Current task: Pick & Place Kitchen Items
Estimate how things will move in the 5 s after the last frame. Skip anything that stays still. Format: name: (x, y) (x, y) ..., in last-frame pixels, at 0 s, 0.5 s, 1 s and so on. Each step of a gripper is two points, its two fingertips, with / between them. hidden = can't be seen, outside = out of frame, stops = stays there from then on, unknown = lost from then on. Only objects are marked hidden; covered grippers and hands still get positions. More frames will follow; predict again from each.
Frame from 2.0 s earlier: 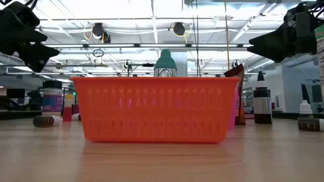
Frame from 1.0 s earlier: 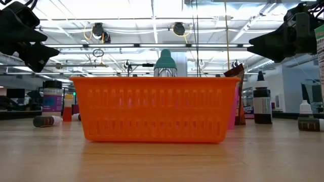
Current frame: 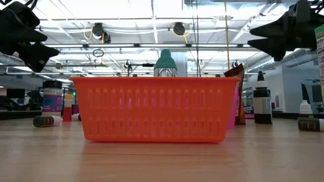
dark bottle with white nozzle cap: (262, 100) (262, 100) (262, 100) (262, 100) (262, 100) (262, 100) (262, 100) (262, 100) (261, 99) (254, 95) (235, 81)
robot's left gripper: (58, 52)/(45, 39) (58, 52)/(45, 39) (63, 43)/(51, 33) (64, 35)/(52, 25) (65, 36)/(53, 26) (65, 35)/(53, 27) (65, 35)/(53, 27) (65, 35)/(53, 27) (66, 36)/(55, 28) (66, 36)/(55, 28) (68, 38)/(59, 30)
robot's right gripper: (249, 38)/(247, 48) (249, 33)/(247, 44) (249, 32)/(248, 43) (247, 54)/(246, 62) (246, 64)/(246, 70) (244, 63)/(244, 69) (247, 61)/(245, 70) (252, 71)/(250, 78) (251, 79)/(250, 82) (244, 68)/(244, 72) (232, 46)/(234, 49)

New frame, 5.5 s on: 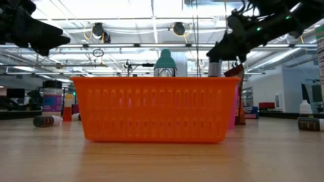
dark bottle with white nozzle cap: (215, 68) (192, 73) (180, 80) (186, 84) (185, 91) hidden hidden hidden hidden hidden hidden
robot's right gripper: (208, 53)/(210, 56) (184, 56)/(186, 58) (178, 63)/(180, 65) (183, 67)/(185, 69) (181, 74)/(184, 76) (177, 79)/(181, 82) (177, 78)/(182, 82) (186, 69)/(190, 71) (208, 73)/(213, 74) (225, 83)/(229, 85) (228, 92)/(232, 93)

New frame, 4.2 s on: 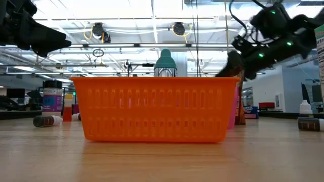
robot's right gripper: (218, 75)/(222, 78) (226, 85)/(230, 87) (229, 96)/(233, 96) (226, 100)/(230, 100) (227, 102)/(228, 102) (220, 89)/(221, 89) (202, 69)/(203, 70) (194, 66)/(195, 66) (186, 77)/(187, 78) (184, 90)/(186, 90) (184, 90)/(186, 90)

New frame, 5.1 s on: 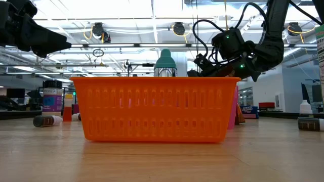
blue Frosted Flakes cereal box: (248, 112) (248, 112) (248, 112) (248, 112) (248, 112) (248, 112) (248, 112) (248, 112) (246, 112) (239, 106) (228, 95)
brown snack bag: (229, 95) (229, 95) (232, 95) (234, 95) (236, 95) stops
robot's right gripper: (184, 90)/(186, 90) (183, 90)/(186, 90) (183, 82)/(186, 83) (197, 78)/(199, 79) (216, 79)/(219, 78) (235, 88)/(238, 86) (243, 96)/(247, 92) (244, 102)/(248, 98) (245, 108)/(248, 105) (243, 104)/(243, 104) (232, 89)/(232, 89)

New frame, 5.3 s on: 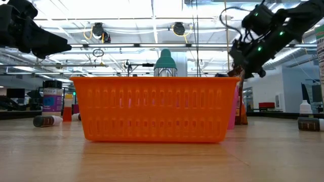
blue Frosted Flakes cereal box: (222, 88) (208, 57) (198, 32) (186, 24) (171, 20) (169, 24) (165, 25) (166, 23) (166, 25) (165, 28) (163, 30)
robot's left gripper: (72, 47)/(68, 42) (73, 41)/(70, 35) (83, 24)/(79, 19) (112, 19)/(109, 14) (139, 29)/(135, 26) (143, 27)/(140, 25) (144, 22)/(140, 20) (148, 25)/(144, 24) (152, 24)/(148, 22) (157, 26)/(151, 23) (154, 20)/(149, 18)
robot's right gripper: (228, 76)/(228, 76) (217, 39)/(217, 39) (217, 13)/(217, 13) (202, 3)/(202, 3) (189, 2)/(189, 2) (190, 3)/(190, 3) (186, 6)/(186, 6) (186, 4)/(186, 4) (186, 5)/(186, 5) (183, 10)/(183, 10) (182, 10)/(182, 10)

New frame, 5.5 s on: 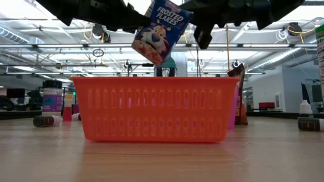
blue Frosted Flakes cereal box: (162, 32) (161, 37) (157, 44) (146, 52) (145, 59) (154, 70) (161, 77) hidden hidden hidden hidden
robot's left gripper: (152, 21)/(150, 21) (151, 25)/(150, 24) (150, 34)/(150, 34) (132, 47)/(132, 47) (137, 59)/(137, 59) (148, 67)/(148, 67) (151, 71)/(151, 70) (153, 74)/(153, 72) (152, 79)/(153, 75) (154, 67)/(154, 62) (154, 66)/(153, 61)
robot's right gripper: (182, 7)/(181, 11) (187, 5)/(185, 11) (199, 6)/(197, 12) (199, 7)/(197, 13) (197, 7)/(196, 13) (197, 7)/(196, 12) (197, 7)/(196, 13) (197, 7)/(196, 13) (197, 7)/(196, 13) (197, 42)/(199, 45) (194, 65)/(200, 68)

